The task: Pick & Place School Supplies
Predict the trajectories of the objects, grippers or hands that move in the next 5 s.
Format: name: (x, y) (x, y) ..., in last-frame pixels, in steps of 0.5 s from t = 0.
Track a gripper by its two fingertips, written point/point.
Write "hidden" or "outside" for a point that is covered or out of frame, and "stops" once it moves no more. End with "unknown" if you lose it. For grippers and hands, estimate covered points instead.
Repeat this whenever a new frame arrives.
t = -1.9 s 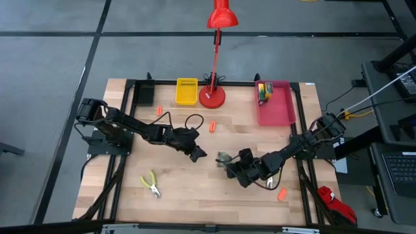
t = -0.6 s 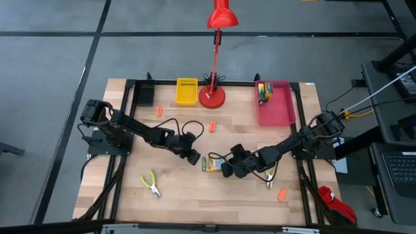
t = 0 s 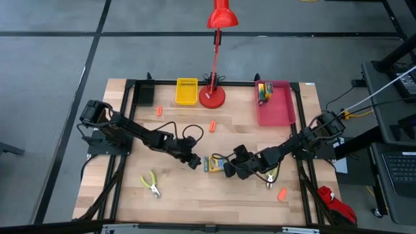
crayon box: (216, 164) (219, 163) (219, 163) (219, 163) (220, 158) (240, 133) (260, 113) (267, 106) (261, 106) (268, 104) (274, 106)
robot's left gripper: (199, 162)/(201, 164) (202, 161)/(204, 163) (206, 160)/(208, 162) (210, 161)/(211, 161) (212, 156)/(212, 156) (232, 133)/(232, 133) (260, 109)/(260, 109) (269, 102)/(269, 102) (266, 101)/(268, 101) (270, 100)/(270, 100) (270, 101)/(270, 101)
robot's right gripper: (228, 164)/(228, 164) (229, 164)/(229, 164) (229, 164)/(229, 164) (229, 164)/(229, 164) (232, 161)/(232, 161) (248, 165)/(249, 165) (251, 170)/(251, 170) stops

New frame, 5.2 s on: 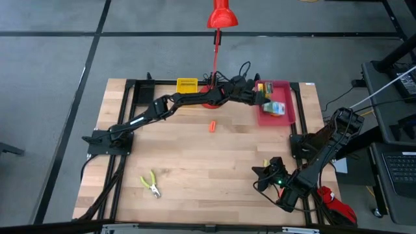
robot's left gripper: (269, 101)/(270, 101) (267, 102)/(268, 102) (232, 97)/(232, 98) (202, 104)/(203, 104) (204, 118)/(204, 118) (213, 130)/(213, 131) (211, 123)/(215, 124) (209, 123)/(216, 126) (211, 124)/(217, 127) (212, 125)/(217, 127) (209, 123)/(214, 125)
robot's right gripper: (253, 168)/(253, 167) (252, 166)/(252, 165) (252, 164)/(252, 164) (251, 164)/(252, 164) (251, 165)/(251, 165) (252, 167)/(252, 167) (256, 159)/(256, 159) (257, 154)/(257, 154) stops

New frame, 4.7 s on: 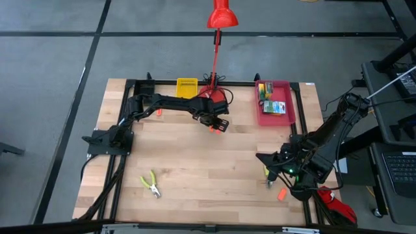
orange eraser: (213, 127) (212, 126) (211, 125) hidden hidden hidden (192, 90) (192, 90) (192, 90) (192, 90) hidden
robot's left gripper: (212, 124)/(216, 126) (210, 123)/(215, 126) (209, 125)/(212, 127) (207, 109)/(210, 110) (189, 87)/(191, 87) (188, 91)/(194, 94) (210, 119)/(215, 123) (214, 127)/(221, 131) (214, 130)/(220, 134) (204, 120)/(206, 122) (192, 98)/(195, 100)

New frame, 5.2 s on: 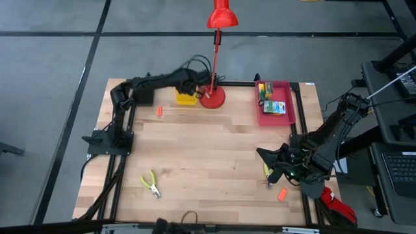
orange eraser: (159, 111) (159, 111) (159, 111) hidden hidden hidden hidden hidden hidden (185, 90) (185, 90)
robot's left gripper: (184, 88)/(188, 90) (180, 89)/(186, 92) (159, 102)/(166, 105) (155, 115)/(161, 115) (156, 113)/(163, 113) (161, 111)/(163, 111) (168, 112)/(171, 112) (179, 96)/(181, 96) (182, 88)/(185, 88) (182, 88)/(186, 88) (209, 127)/(210, 132)

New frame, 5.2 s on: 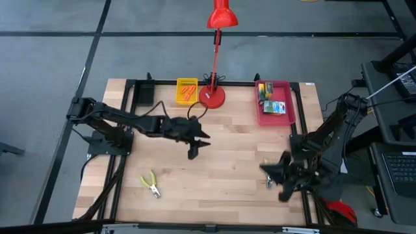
robot's left gripper: (210, 137)/(211, 143) (204, 137)/(205, 143) (201, 136)/(202, 141) (201, 134)/(202, 140) (201, 134)/(203, 140) (203, 128)/(206, 133) (205, 128)/(208, 134) (199, 148)/(202, 154) (194, 153)/(197, 159) stops
robot's right gripper: (260, 162)/(260, 161) (283, 218)/(283, 218) (281, 189)/(281, 189) (258, 204)/(258, 204) (266, 198)/(266, 198) (283, 186)/(283, 186) (278, 192)/(278, 191) (278, 205)/(274, 199) (282, 202)/(277, 196) (286, 199)/(281, 194) (285, 195)/(281, 190)

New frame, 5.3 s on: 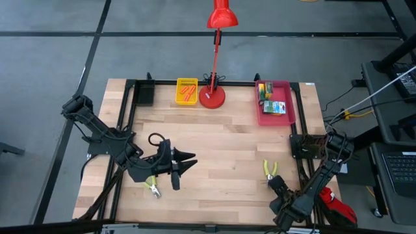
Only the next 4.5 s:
orange eraser: hidden hidden hidden hidden hidden hidden hidden hidden (219, 147) (215, 138)
robot's left gripper: (196, 155)/(198, 160) (196, 156)/(197, 160) (197, 157)/(199, 160) (209, 158)/(211, 159) (216, 146)/(218, 147) (217, 147)/(218, 149) (217, 147)/(219, 148) (217, 147)/(218, 148) (217, 147)/(218, 148) (214, 144)/(215, 145)
robot's right gripper: (285, 196)/(281, 190) (280, 202)/(278, 199) (251, 197)/(251, 193) (230, 163)/(229, 159) (225, 150)/(224, 146) (223, 149)/(222, 145) (221, 149)/(220, 145) (221, 149)/(220, 144) (221, 148)/(220, 143) (225, 144)/(225, 137)

